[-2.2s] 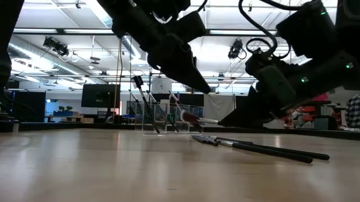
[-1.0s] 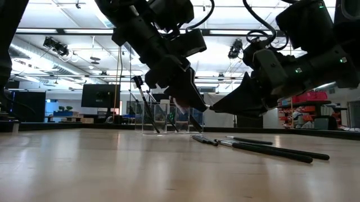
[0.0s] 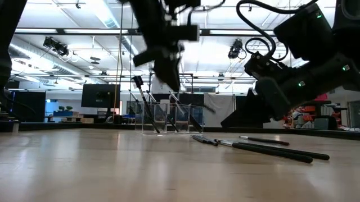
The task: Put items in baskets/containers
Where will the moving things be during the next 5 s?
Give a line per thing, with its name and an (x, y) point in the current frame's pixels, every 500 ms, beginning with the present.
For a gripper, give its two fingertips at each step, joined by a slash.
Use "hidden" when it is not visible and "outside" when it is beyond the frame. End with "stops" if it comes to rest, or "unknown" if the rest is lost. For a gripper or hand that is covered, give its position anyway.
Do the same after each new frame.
large fluffy powder brush: (186, 95) (165, 66) (162, 91) (165, 110) stops
small flat black makeup brush: (264, 140) (272, 140) (281, 140) (292, 140) (305, 141) (316, 141) (324, 141) (311, 136) (276, 117) (242, 103) (225, 96)
robot's left gripper: (178, 90)/(177, 91) (158, 61)/(158, 61) (154, 83)/(153, 83) (158, 98)/(154, 99) (160, 72)/(156, 75) (159, 45)/(158, 46) (163, 45)/(162, 47) (167, 42)/(166, 42) (194, 71)/(192, 70) (211, 77)/(209, 79) (201, 87)/(199, 90)
robot's right gripper: (223, 125)/(226, 125) (223, 126)/(226, 126) (223, 127)/(227, 127) (223, 127)/(227, 127) (225, 96)/(227, 99) (302, 115)/(310, 115) (300, 142)/(307, 141) (297, 141)/(297, 141) (253, 107)/(253, 107) (217, 94)/(217, 95) (203, 94)/(203, 94)

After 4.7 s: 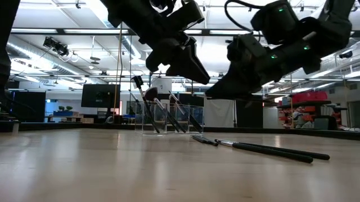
small flat black makeup brush: (228, 97) (225, 95) (225, 90) (225, 87) (222, 87) (205, 79) (178, 71) (158, 77) (155, 65) (164, 83) (170, 99)
robot's left gripper: (208, 80)/(207, 83) (200, 88)/(199, 91) (200, 89)/(199, 91) (199, 90)/(199, 91) (198, 91)/(198, 91) (186, 86)/(186, 86) (163, 77)/(163, 77) (146, 73)/(146, 73) (144, 56)/(144, 56) (151, 77)/(151, 77) (162, 85)/(160, 86)
robot's right gripper: (206, 95)/(206, 96) (202, 90)/(202, 90) (199, 78)/(199, 78) (200, 82)/(200, 83) (199, 84)/(200, 88) (198, 64)/(198, 71) (203, 58)/(203, 62) (207, 69)/(206, 72) (207, 70)/(207, 73) stops

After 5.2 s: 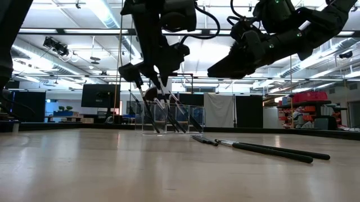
small flat black makeup brush: (168, 103) (167, 109) (167, 111) (167, 111) (167, 111) (167, 111) hidden hidden hidden (167, 111) (167, 111)
long black eyeshadow brush: (272, 149) (272, 149) (272, 149) (271, 148) (264, 146) (255, 144) (247, 140) (241, 136) (238, 134) (229, 130) (197, 99)
angled fine-tip eyeliner brush: (264, 151) (264, 151) (264, 151) (263, 151) (260, 151) (258, 153) stops
slim black detail brush: (207, 141) (207, 141) (207, 141) (202, 140) (198, 140) (196, 140) (192, 140) (188, 139) stops
slim black detail brush: (199, 139) (199, 139) (199, 139) (191, 138) (187, 138) stops
robot's left gripper: (165, 85)/(159, 88) (172, 52)/(167, 60) (164, 23)/(165, 30) (165, 28)/(165, 34) (177, 51)/(177, 50) (204, 111)/(205, 112) (204, 117)/(204, 118) (198, 137)/(199, 144) (202, 136)/(202, 139) (202, 137)/(202, 139) (171, 92)/(170, 93)
robot's right gripper: (208, 72)/(208, 75) (227, 90)/(225, 93) (253, 119)/(251, 120) (242, 158)/(244, 153) (245, 158)/(245, 158) (237, 153)/(237, 152) (222, 142)/(222, 142) (216, 133)/(216, 133) (214, 131)/(215, 131) (214, 131)/(215, 127) (220, 129)/(221, 117)

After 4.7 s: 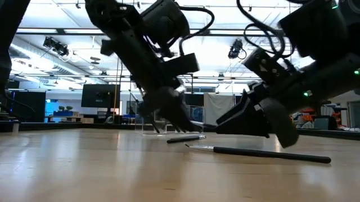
long black eyeshadow brush: (224, 128) (182, 85) (152, 69) (140, 86) (143, 95) (146, 104) (148, 110) (148, 110) (148, 110) hidden hidden
angled fine-tip eyeliner brush: (258, 154) (258, 154) (259, 153) (258, 154) (258, 154) (258, 154) (258, 154) (256, 153) (253, 152) (249, 149) (246, 146)
robot's left gripper: (192, 129)/(191, 130) (164, 66)/(164, 67) (133, 56)/(133, 56) (128, 69)/(127, 70) (135, 81)/(132, 82) (145, 66)/(139, 70) (169, 27)/(167, 30) (168, 16)/(166, 19) (170, 28)/(166, 24) (189, 127)/(187, 133) (193, 141)/(192, 148)
robot's right gripper: (217, 130)/(218, 122) (220, 129)/(221, 118) (223, 136)/(224, 126) (222, 136)/(223, 126) (220, 133)/(221, 125) (217, 109)/(216, 110) (250, 126)/(244, 127) (224, 178)/(229, 170) (216, 169)/(217, 169) (205, 151)/(205, 151) (199, 142)/(200, 142)

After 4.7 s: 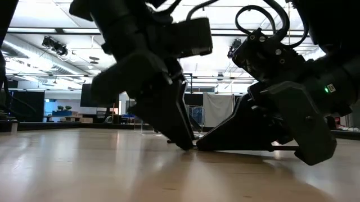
angled fine-tip eyeliner brush: (247, 148) (245, 144) (243, 141) (188, 108) (180, 54) (171, 81) (165, 97) (166, 98) (166, 105) (165, 111) (165, 111)
robot's left gripper: (192, 141)/(189, 149) (193, 144)/(192, 148) (190, 147)/(190, 148) (160, 103)/(159, 104) (164, 49)/(163, 50) (142, 80)/(141, 80) (151, 69)/(150, 70) (151, 81)/(150, 81) (162, 91)/(159, 92) (164, 84)/(161, 88) (154, 57)/(152, 60)
robot's right gripper: (203, 148)/(203, 148) (197, 138)/(198, 138) (197, 137)/(198, 136) (214, 97)/(215, 88) (236, 69)/(235, 65) (240, 83)/(238, 77) (239, 84)/(238, 78) (239, 84)/(238, 78) (248, 86)/(244, 78) (253, 87)/(249, 78) (260, 50)/(255, 49)

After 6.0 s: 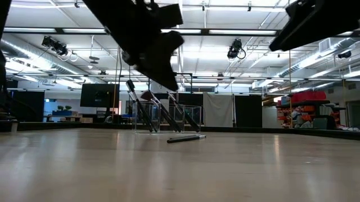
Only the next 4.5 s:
slim black detail brush: (187, 139) (187, 139) (187, 139) (187, 139) (198, 140) (216, 142) (239, 146) (265, 150) (294, 154) (323, 159)
robot's left gripper: (173, 88)/(177, 89) (184, 123)/(189, 124) (184, 129)/(189, 130) (184, 137)/(189, 138) (182, 146)/(182, 146) (190, 141)/(191, 141) (192, 140)/(193, 140) (189, 135)/(192, 136) (189, 102)/(192, 103) (175, 75)/(177, 75)
robot's right gripper: (280, 50)/(271, 49) (250, 92)/(244, 89) (232, 85)/(226, 87) (223, 114)/(218, 113) (214, 118)/(211, 116) (216, 133)/(211, 132) (209, 146)/(203, 145) (208, 149)/(207, 149) (211, 141)/(211, 141) (215, 94)/(215, 94)

